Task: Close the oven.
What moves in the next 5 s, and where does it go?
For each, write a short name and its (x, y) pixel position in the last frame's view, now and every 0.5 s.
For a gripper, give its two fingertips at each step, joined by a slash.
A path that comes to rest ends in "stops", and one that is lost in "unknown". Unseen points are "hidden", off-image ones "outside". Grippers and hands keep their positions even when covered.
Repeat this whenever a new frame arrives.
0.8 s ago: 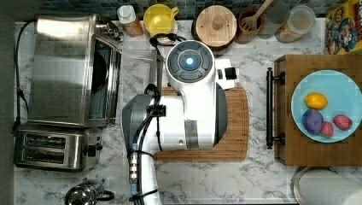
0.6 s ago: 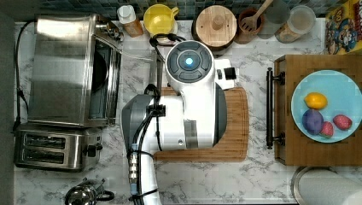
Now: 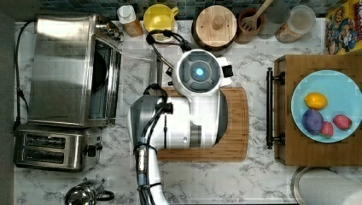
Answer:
glass toaster oven door: (137, 89) (137, 89) (137, 89) (137, 89) (137, 89) (137, 89) (137, 89) (137, 89) (137, 88) (135, 87) (129, 86)
gripper: (188, 85)/(184, 82) (187, 101)/(182, 100) (195, 94)/(191, 93) (181, 94)/(178, 93) (165, 96)/(161, 96) (164, 93)/(161, 93) (162, 93)/(159, 92) (162, 93)/(158, 93) (158, 93)/(154, 92) (150, 89)/(146, 89) (139, 85)/(134, 85)

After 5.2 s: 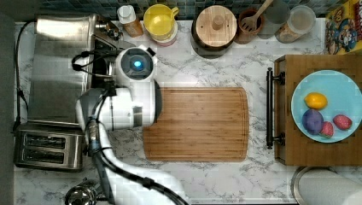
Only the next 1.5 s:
glass toaster oven door: (126, 85) (115, 84) (102, 83) (102, 83)
gripper: (127, 83)/(122, 83) (106, 86)/(101, 86) (91, 90)/(86, 90) (89, 91)/(83, 91)

